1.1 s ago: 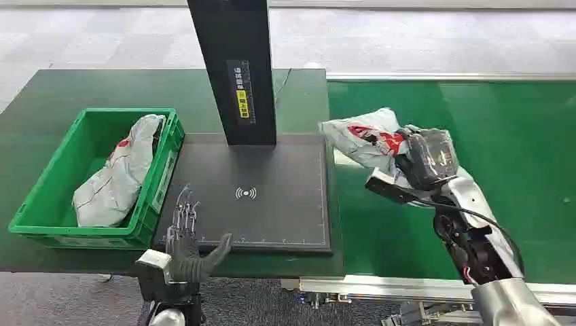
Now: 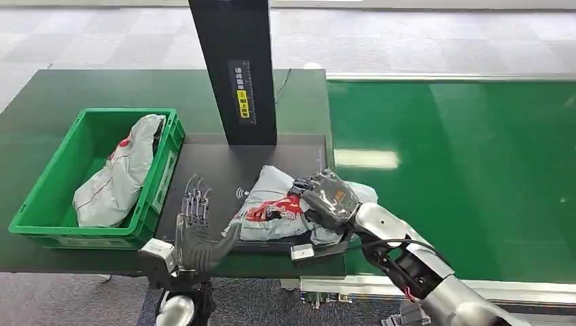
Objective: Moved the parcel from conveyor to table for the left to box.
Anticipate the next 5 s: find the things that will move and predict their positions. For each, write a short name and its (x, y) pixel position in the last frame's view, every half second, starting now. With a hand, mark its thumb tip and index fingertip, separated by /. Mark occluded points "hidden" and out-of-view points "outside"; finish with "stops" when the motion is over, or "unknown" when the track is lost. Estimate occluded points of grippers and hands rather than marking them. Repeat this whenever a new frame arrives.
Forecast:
white parcel with red print: (297, 207) (298, 206) (299, 205) (301, 204) (303, 206) (305, 207) (310, 213) (309, 221) (292, 190) (227, 164) (162, 138)
left robot hand: (239, 224)/(198, 176) (246, 227)/(207, 174) (253, 230)/(217, 173) (261, 232)/(226, 172) (282, 236)/(270, 192) (304, 241)/(313, 213) (314, 246)/(320, 230) (311, 245)/(311, 231) (267, 197)/(258, 183) (203, 170)/(194, 157) (138, 143)/(131, 132)
right robot hand: (304, 213)/(292, 187) (311, 210)/(317, 177) (318, 207)/(342, 166) (325, 204)/(366, 155) (329, 207)/(368, 158) (333, 210)/(369, 161) (337, 214)/(372, 167) (342, 221)/(381, 174) (350, 224)/(391, 179) (350, 219)/(391, 176) (350, 214)/(391, 172)

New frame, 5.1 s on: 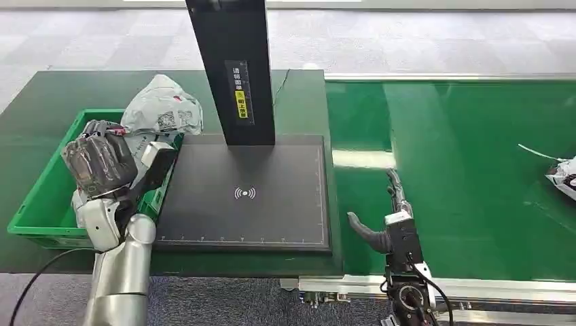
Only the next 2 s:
white parcel with red print: (149, 133) (118, 154) (105, 166) (112, 168) (112, 168)
left robot hand: (125, 138)/(118, 127) (95, 160)/(87, 150) (95, 171)/(75, 161) (116, 151)/(55, 144) (117, 156)/(44, 146)
right robot hand: (350, 213)/(392, 171) (346, 213)/(384, 169) (344, 215)/(380, 169) (339, 217)/(375, 171) (340, 220)/(374, 172)

